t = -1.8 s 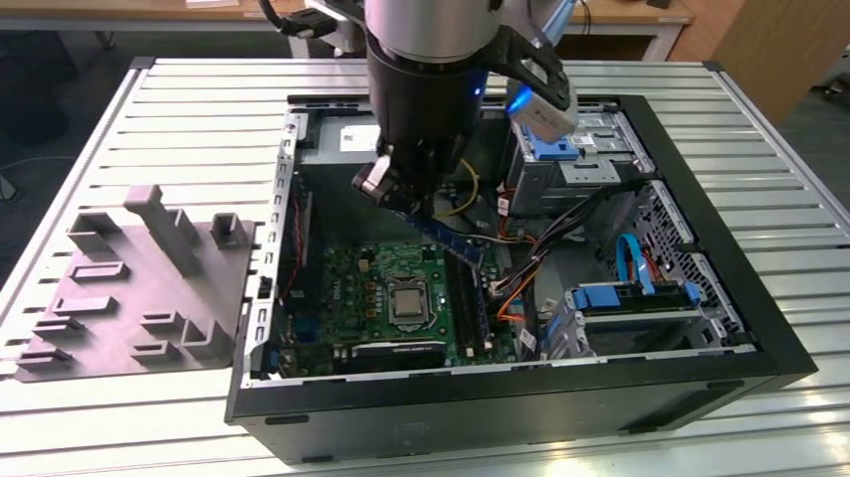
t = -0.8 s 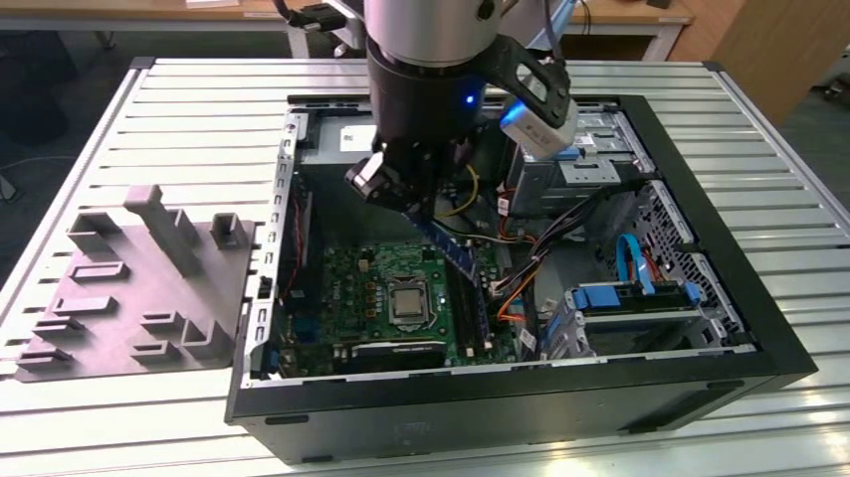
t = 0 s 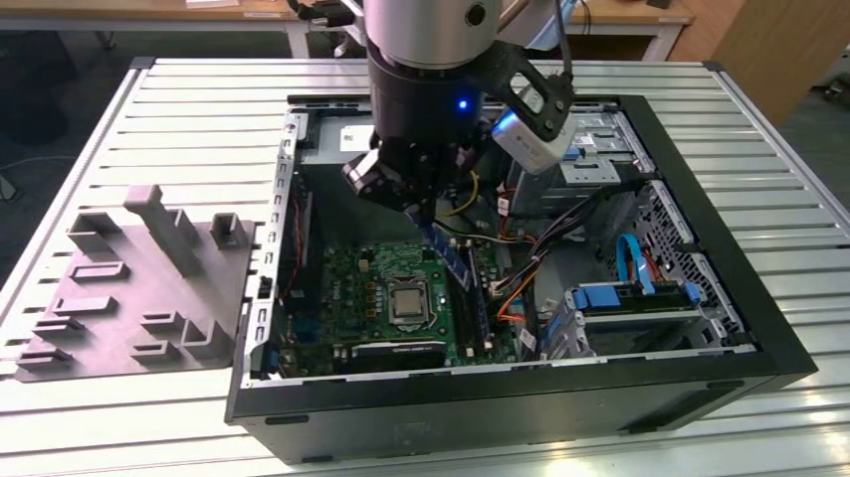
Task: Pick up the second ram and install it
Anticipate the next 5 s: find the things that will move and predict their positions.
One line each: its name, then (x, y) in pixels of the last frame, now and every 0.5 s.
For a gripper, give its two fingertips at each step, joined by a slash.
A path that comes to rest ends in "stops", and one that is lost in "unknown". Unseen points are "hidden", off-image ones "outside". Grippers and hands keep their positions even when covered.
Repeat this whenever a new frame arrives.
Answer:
blue RAM stick: (441, 249) (439, 252) (438, 254) (436, 257) (433, 258) (430, 259) (429, 260) (430, 260) (433, 262) (437, 265) (443, 269)
gripper: (425, 228)/(424, 229) (427, 229)/(425, 229) (428, 230)/(426, 230) (429, 231)/(427, 231) (429, 232)/(428, 232) (430, 233)/(428, 233) (431, 233)/(429, 234) (431, 234)/(430, 234) (434, 235)/(432, 235) (435, 238)/(434, 238) (440, 240)/(438, 240)

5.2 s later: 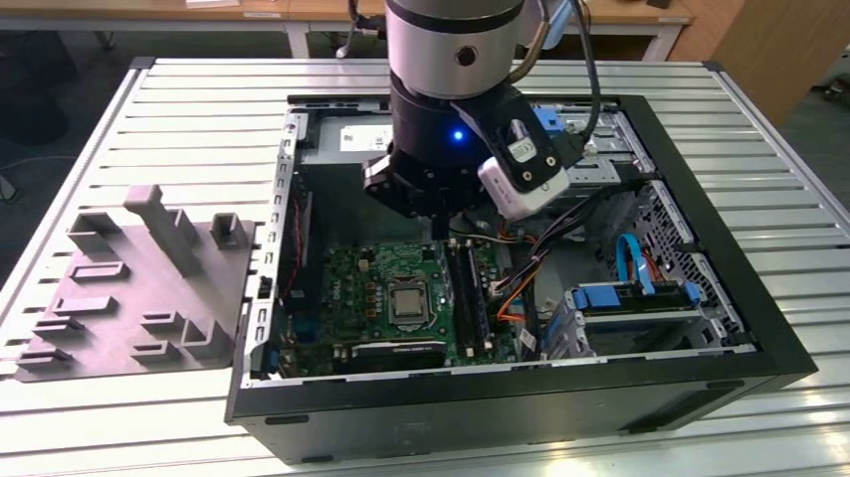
blue RAM stick: (445, 270) (445, 273) (445, 275) (446, 278) (447, 279) (449, 281) (451, 283) (452, 285) stops
gripper: (442, 241)/(440, 241) (444, 244)/(442, 244) (443, 249)/(442, 249) (443, 252)/(441, 252) (444, 254)/(443, 254) (447, 256)/(445, 256) (448, 258)/(446, 258) (452, 260)/(450, 261) stops

